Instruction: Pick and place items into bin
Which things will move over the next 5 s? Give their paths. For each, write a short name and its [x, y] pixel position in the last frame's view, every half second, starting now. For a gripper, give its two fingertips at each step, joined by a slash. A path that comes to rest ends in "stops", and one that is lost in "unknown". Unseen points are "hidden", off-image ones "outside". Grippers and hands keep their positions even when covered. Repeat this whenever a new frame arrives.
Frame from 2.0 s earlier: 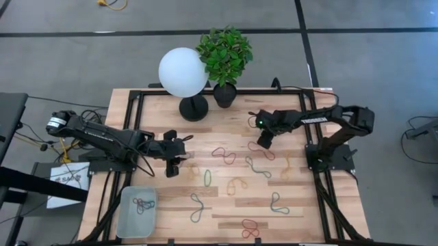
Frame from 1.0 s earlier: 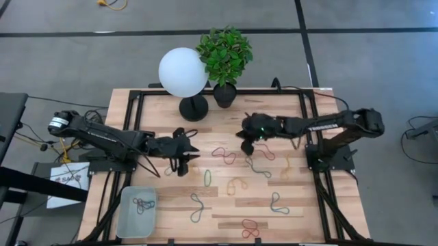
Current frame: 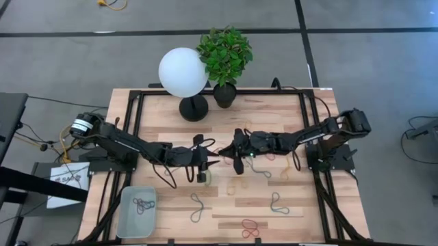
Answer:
green rubber band: [218, 155] [217, 152] [216, 151] [216, 151] [216, 153] [210, 163] hidden hidden hidden hidden hidden
robot's left gripper: [220, 156]/[220, 161] [219, 152]/[220, 157] [221, 149]/[222, 154] [221, 149]/[222, 154] [221, 151]/[222, 151] [219, 161]/[219, 161] [179, 190]/[179, 190] [149, 207]/[149, 207] [141, 207]/[141, 207] [141, 212]/[142, 214] [169, 197]/[170, 200]
robot's right gripper: [218, 152]/[218, 152] [217, 149]/[217, 149] [216, 148]/[216, 148] [216, 148]/[216, 148] [216, 148]/[216, 145] [220, 168]/[220, 161] [227, 179]/[226, 173] stops

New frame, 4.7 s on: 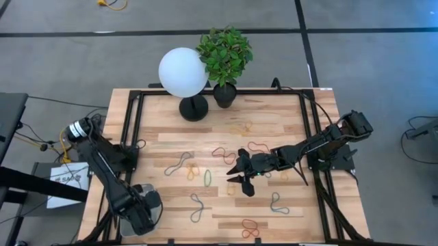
robot's left gripper: [145, 213]/[146, 215] [182, 179]/[183, 181] [201, 180]/[201, 183] [207, 184]/[207, 187] [209, 186]/[209, 188] [207, 184]/[208, 186] [210, 182]/[210, 183] [210, 183]/[210, 183] [210, 182]/[210, 182] stops
robot's right gripper: [227, 181]/[227, 175] [227, 181]/[227, 175] [228, 181]/[227, 175] [228, 181]/[228, 175] [229, 181]/[229, 175] [237, 179]/[238, 173] stops

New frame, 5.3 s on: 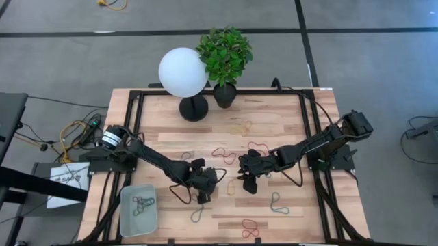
robot's left gripper: [210, 183]/[210, 183] [169, 190]/[169, 190] [142, 220]/[142, 220] [144, 221]/[144, 221] [145, 219]/[145, 222] [135, 209]/[136, 213] [169, 201]/[171, 206] [186, 175]/[188, 179] [178, 133]/[180, 138] [175, 133]/[178, 137] [186, 143]/[188, 146]
robot's right gripper: [237, 178]/[238, 173] [237, 178]/[238, 173] [237, 178]/[237, 173] [236, 182]/[236, 177] [236, 182]/[236, 177] [236, 182]/[236, 177] [235, 179]/[235, 174] [235, 168]/[236, 163] [258, 143]/[260, 138] [277, 145]/[280, 141] [284, 151]/[288, 149]

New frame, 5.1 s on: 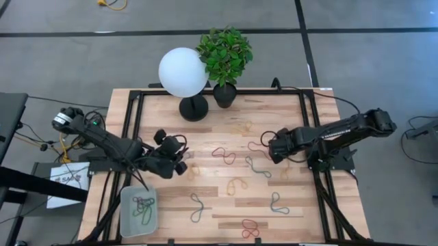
yellow rubber band: [286, 168] [286, 168] [286, 168] [286, 168] [286, 168] [286, 168] hidden [240, 152] [232, 154] [222, 158] [219, 159]
robot's left gripper: [186, 144]/[189, 147] [187, 147]/[190, 150] [187, 147]/[190, 150] [187, 147]/[190, 150] [187, 147]/[190, 150] [187, 147]/[190, 150] [187, 146]/[190, 150] [189, 146]/[191, 149] [210, 156]/[212, 160] [221, 157]/[223, 161] [222, 156]/[224, 160]
robot's right gripper: [283, 151]/[288, 149] [285, 158]/[290, 155] [285, 158]/[289, 155] [285, 159]/[289, 156] [284, 159]/[289, 156] [286, 160]/[290, 157] [284, 159]/[285, 158] [242, 151]/[243, 151] [228, 151]/[228, 151] [222, 155]/[222, 155] [218, 158]/[218, 158]

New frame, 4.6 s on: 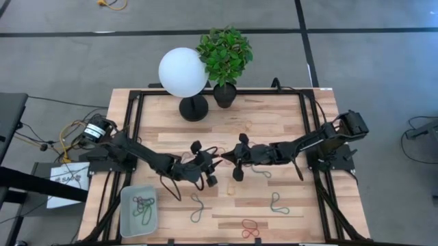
yellow rubber band: [220, 159] [219, 159] [218, 160] [217, 161] [185, 168] hidden hidden hidden hidden [146, 205] [146, 205]
robot's left gripper: [221, 156]/[223, 160] [222, 156]/[224, 160] [222, 157]/[223, 158] [220, 160]/[220, 160] [183, 183]/[183, 183] [151, 202]/[151, 202] [143, 200]/[144, 202] [140, 200]/[141, 203] [159, 189]/[160, 192] [168, 192]/[169, 195] [167, 195]/[167, 198]
robot's right gripper: [221, 156]/[221, 156] [217, 159]/[217, 159] [217, 161]/[217, 161] [220, 164]/[220, 159] [223, 165]/[223, 159] stops

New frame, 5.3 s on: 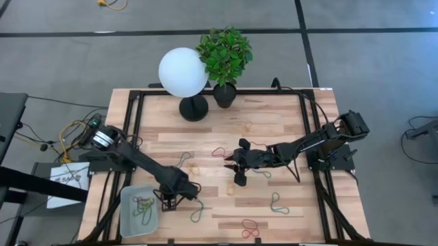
robot's left gripper: [165, 192]/[165, 195] [165, 191]/[165, 194] [164, 193]/[164, 196] [166, 196]/[166, 199] [161, 192]/[161, 195] [155, 196]/[155, 196] [160, 192]/[160, 192] [147, 201]/[147, 201] [140, 202]/[140, 202] [144, 195]/[145, 200] [179, 162]/[181, 166]

